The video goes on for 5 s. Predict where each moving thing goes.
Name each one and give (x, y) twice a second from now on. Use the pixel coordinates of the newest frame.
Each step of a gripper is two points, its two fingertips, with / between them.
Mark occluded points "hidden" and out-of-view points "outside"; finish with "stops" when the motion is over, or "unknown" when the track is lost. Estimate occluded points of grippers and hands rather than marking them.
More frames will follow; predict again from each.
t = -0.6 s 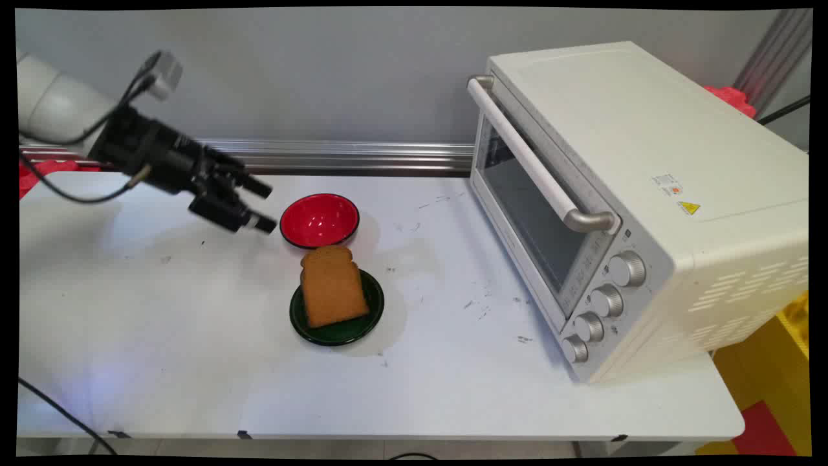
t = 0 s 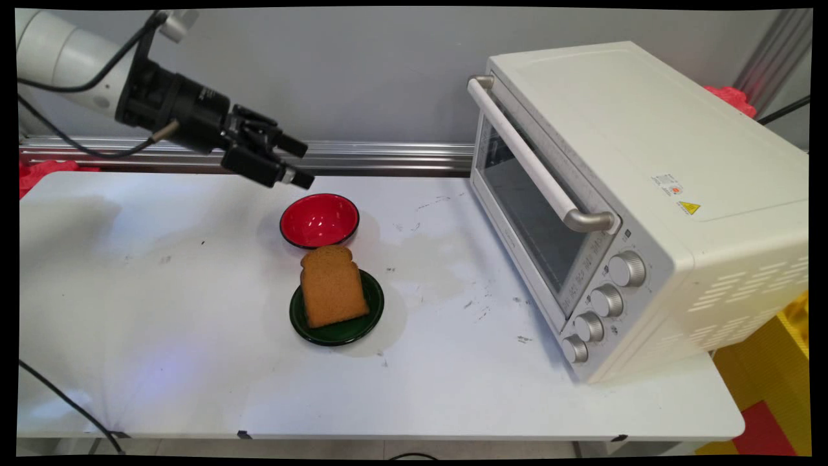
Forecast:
black robot gripper: (310, 183)/(305, 150) (358, 166)/(349, 133) (405, 149)/(392, 115) (449, 132)/(434, 99) (484, 115)/(470, 92) (510, 104)/(497, 87) (520, 112)/(504, 98) (528, 122)/(512, 109) (535, 130)/(519, 118) (537, 137)/(523, 125) (527, 147)/(515, 135)

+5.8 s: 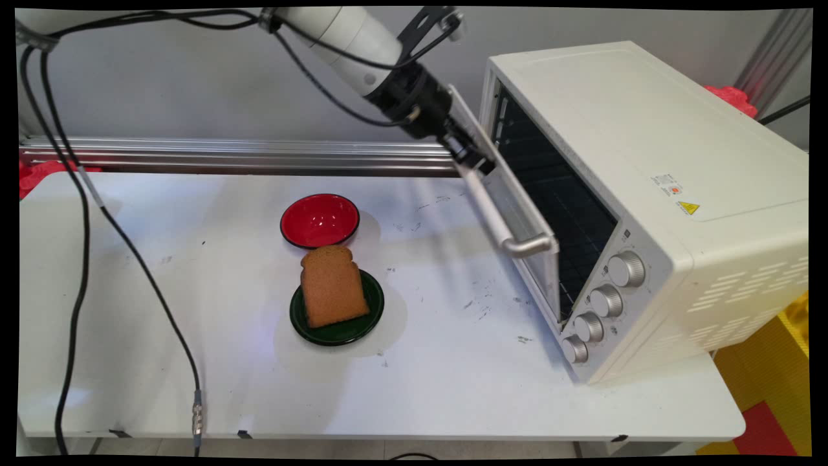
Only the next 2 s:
toaster oven glass door with handle: (507, 205) (482, 219) (466, 230) (456, 240) (452, 247)
black robot gripper: (490, 170)/(481, 158) (451, 197)/(445, 185) (428, 215)/(422, 203) (412, 231)/(405, 218) (400, 241)/(395, 228)

